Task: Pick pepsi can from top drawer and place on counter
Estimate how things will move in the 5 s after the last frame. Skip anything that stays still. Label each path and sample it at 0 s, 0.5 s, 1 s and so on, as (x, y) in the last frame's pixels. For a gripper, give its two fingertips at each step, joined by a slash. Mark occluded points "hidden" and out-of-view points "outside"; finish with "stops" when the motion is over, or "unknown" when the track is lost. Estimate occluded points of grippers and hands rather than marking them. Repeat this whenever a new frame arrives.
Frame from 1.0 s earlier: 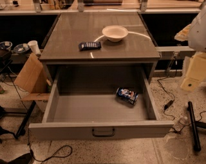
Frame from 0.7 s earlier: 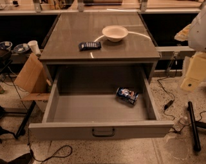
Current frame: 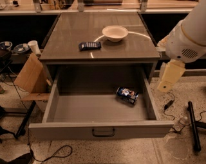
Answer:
blue pepsi can: (127, 95) (127, 95) (127, 95) (127, 95) (127, 95) (127, 95) (128, 96) (130, 89) (130, 75) (124, 59) (118, 45)
robot gripper: (162, 91)/(158, 88) (137, 99)/(136, 94) (122, 104)/(124, 95) (120, 106)/(123, 95) (117, 107)/(122, 96) (118, 107)/(123, 95) (121, 103)/(126, 94) (124, 94)/(128, 86) (124, 80)/(128, 72) (118, 65)/(122, 56) (111, 50)/(116, 41)

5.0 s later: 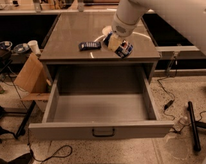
blue pepsi can: (118, 45) (108, 41) (99, 38) (89, 34) (79, 30) (70, 29) (63, 32) (59, 36) (55, 38) (53, 38) (52, 37)
robot gripper: (111, 50)/(116, 41) (101, 46)/(106, 37) (91, 41)/(96, 32) (81, 37)/(86, 28) (71, 33)/(76, 24) (61, 32)/(66, 24) (55, 34)/(60, 26) (51, 37)/(55, 30) (47, 39)/(52, 32) (45, 39)/(50, 31) (44, 38)/(49, 30)

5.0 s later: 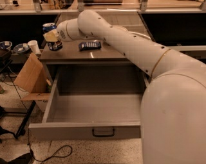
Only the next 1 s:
blue pepsi can: (52, 37) (55, 38) (57, 41)
robot gripper: (44, 38)/(49, 30) (47, 40)/(52, 32) (50, 44)/(54, 36)

